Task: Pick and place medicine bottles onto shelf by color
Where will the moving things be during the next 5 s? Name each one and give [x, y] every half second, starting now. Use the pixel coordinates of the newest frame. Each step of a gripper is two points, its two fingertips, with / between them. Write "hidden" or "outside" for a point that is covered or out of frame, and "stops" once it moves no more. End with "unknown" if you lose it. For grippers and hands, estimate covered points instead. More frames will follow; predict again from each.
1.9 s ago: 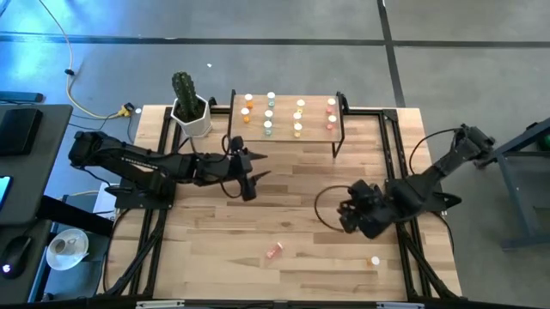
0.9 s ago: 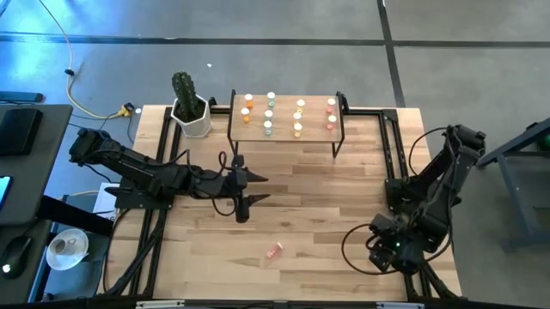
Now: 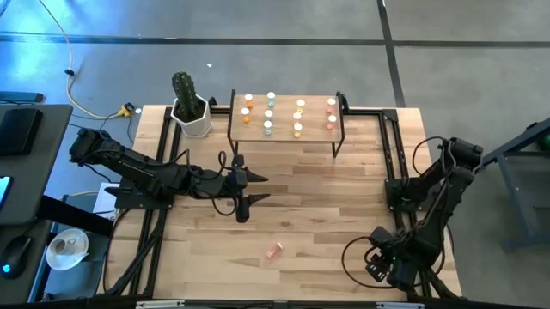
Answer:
orange medicine bottle with white cap: hidden hidden hidden hidden hidden [286, 225] [276, 208] [272, 191] [271, 186] [270, 180] [269, 176]
robot's left gripper: [269, 181]/[270, 195] [269, 181]/[270, 195] [268, 182]/[269, 195] [265, 197]/[264, 211] [257, 213]/[254, 226] [258, 212]/[255, 225] [262, 198]/[260, 210] [265, 188]/[264, 200] [266, 175]/[267, 186] [268, 172]/[268, 182] [268, 175]/[267, 181]
robot's right gripper: [374, 261]/[381, 253] [372, 263]/[379, 255] [373, 262]/[377, 258] [356, 267]/[359, 263] [314, 251]/[317, 246] [287, 227]/[288, 222] [279, 210]/[280, 206] [275, 194]/[276, 188] [272, 183]/[274, 177] stops

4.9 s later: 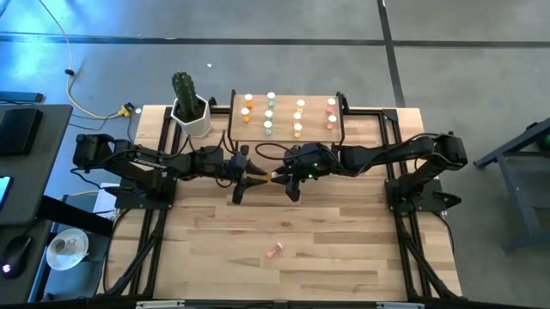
orange medicine bottle with white cap: [269, 176] [269, 176] [269, 175] [269, 165] [264, 154] stops
robot's left gripper: [268, 175]/[267, 181] [268, 175]/[267, 180] [268, 175]/[267, 180] [270, 163]/[270, 168] [265, 152]/[265, 159] [264, 153]/[264, 159] [264, 153]/[264, 159] [264, 153]/[264, 159] [264, 153]/[264, 160] [266, 154]/[266, 161] [270, 157]/[270, 168]
robot's right gripper: [271, 180]/[273, 174] [271, 177]/[273, 172] [270, 178]/[272, 167] [277, 163]/[278, 148] [278, 160]/[278, 144] [265, 160]/[266, 144] [262, 160]/[262, 147] [261, 157]/[261, 150] [260, 157]/[260, 150] [260, 158]/[260, 151] [263, 161]/[263, 155]

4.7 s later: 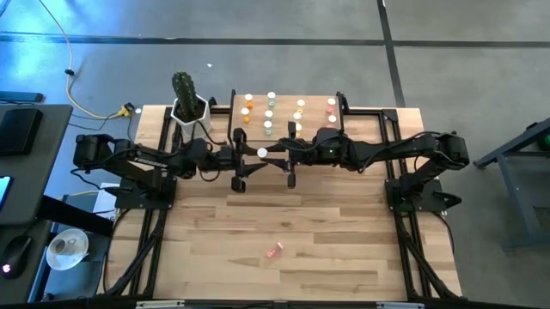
orange medicine bottle with white cap: [262, 155] [268, 158] [269, 170] [264, 179] [262, 178] [261, 178] [261, 178] [261, 174] [255, 158] [246, 141] [241, 127]
robot's left gripper: [268, 155]/[268, 164] [268, 160]/[268, 171] [259, 165]/[259, 175] [257, 172]/[257, 182] [257, 172]/[257, 182] [258, 173]/[257, 180] [258, 173]/[257, 179] [258, 168]/[258, 174] [256, 163]/[256, 169] [245, 141]/[246, 147] [237, 120]/[239, 126]
robot's right gripper: [261, 157]/[261, 151] [267, 161]/[268, 156] [267, 174]/[269, 169] [261, 183]/[262, 178] [257, 182]/[258, 177] [257, 182]/[258, 177] [257, 182]/[258, 177] [257, 181]/[259, 170] [259, 177]/[261, 166] [264, 169]/[266, 157] [271, 153]/[275, 141]

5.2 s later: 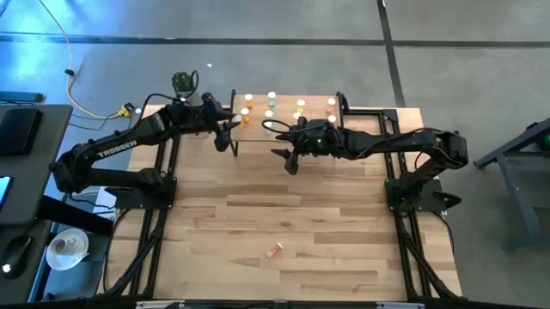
robot's left gripper: [237, 118]/[239, 123] [243, 124]/[245, 129] [243, 124]/[246, 129] [243, 123]/[246, 130] [242, 119]/[246, 127] [242, 124]/[245, 133] [249, 169]/[249, 178] [245, 198]/[246, 208] [257, 228]/[258, 239] [268, 248]/[268, 258] [271, 248]/[271, 258]
robot's right gripper: [272, 150]/[275, 139] [272, 150]/[276, 139] [272, 150]/[276, 139] [272, 150]/[275, 139] [272, 151]/[275, 139] [272, 151]/[275, 139] [278, 153]/[282, 142] [282, 177]/[285, 165] [288, 190]/[291, 178] [291, 196]/[294, 185] [292, 204]/[295, 192]

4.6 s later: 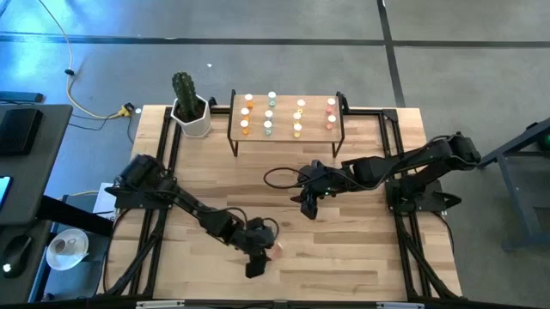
pink medicine bottle with white cap: [274, 251] [277, 252] [278, 255] [278, 255] [279, 254] [282, 253] [290, 251] [311, 233] [328, 203] [329, 187] [331, 171]
robot's left gripper: [270, 249]/[270, 260] [270, 247]/[270, 257] [272, 244]/[271, 255] [275, 245]/[272, 255] [278, 243]/[274, 253] [278, 244]/[275, 251] [282, 247]/[280, 252] [307, 230]/[306, 236] [325, 199]/[325, 205] [329, 177]/[329, 182] [329, 170]/[329, 176]
robot's right gripper: [291, 198]/[294, 187] [292, 204]/[295, 192] [292, 204]/[295, 192] [292, 204]/[295, 192] [292, 204]/[295, 192] [292, 204]/[295, 192] [297, 201]/[300, 189] [320, 190]/[321, 177] [331, 189]/[331, 175] [335, 183]/[335, 169] [334, 176]/[335, 161]

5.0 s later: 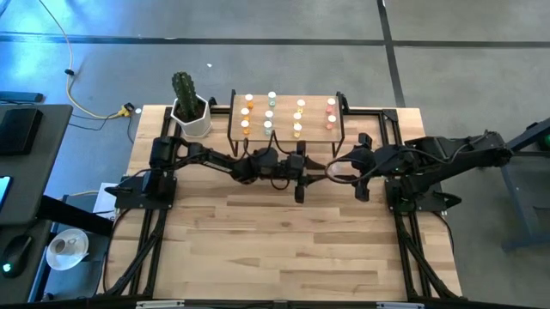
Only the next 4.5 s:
pink medicine bottle with white cap: [331, 171] [331, 170] [331, 169] [331, 169] [332, 162] [337, 140] [336, 133] [332, 129] stops
robot's left gripper: [329, 170]/[329, 176] [329, 169]/[329, 175] [329, 168]/[329, 174] [329, 164]/[329, 174] [327, 156]/[328, 170] [323, 149]/[324, 163] [303, 142]/[302, 157] [272, 138]/[275, 152] stops
robot's right gripper: [334, 176]/[335, 161] [334, 172]/[335, 163] [334, 171]/[335, 164] [334, 171]/[335, 164] [334, 165]/[335, 159] [337, 144]/[339, 138] [341, 131]/[344, 126] [332, 133]/[335, 128] stops

